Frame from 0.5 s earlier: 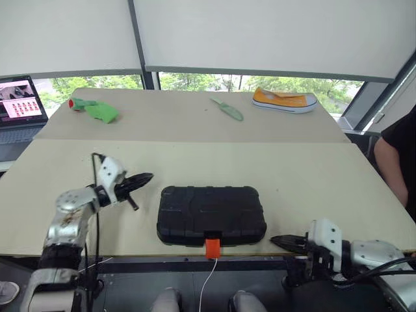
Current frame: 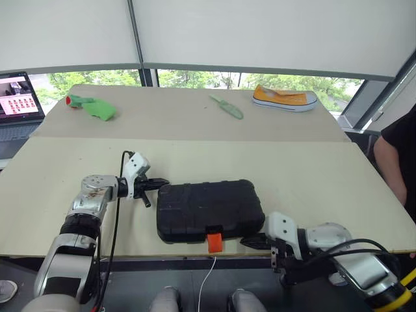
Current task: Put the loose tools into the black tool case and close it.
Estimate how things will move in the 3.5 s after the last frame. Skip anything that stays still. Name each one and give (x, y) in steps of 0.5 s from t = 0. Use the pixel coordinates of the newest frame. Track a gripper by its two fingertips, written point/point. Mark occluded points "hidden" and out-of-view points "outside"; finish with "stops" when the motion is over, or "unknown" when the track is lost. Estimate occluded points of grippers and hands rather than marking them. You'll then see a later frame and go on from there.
black tool case with orange latch: (211, 211) (205, 204) (199, 196) (195, 195) (194, 195) (192, 195) (188, 195) (185, 196)
left gripper: (168, 181)/(169, 183) (185, 184)/(186, 186) (202, 186)/(203, 188) (205, 188)/(206, 190) (204, 188)/(205, 190) (199, 188)/(201, 192) (189, 186)/(194, 196) (179, 185)/(187, 199)
right gripper: (240, 240)/(240, 242) (236, 221)/(236, 222) (232, 201)/(232, 202) (217, 211)/(216, 213) (217, 212)/(216, 214) (218, 210)/(217, 213) (230, 204)/(228, 210) (241, 198)/(238, 208)

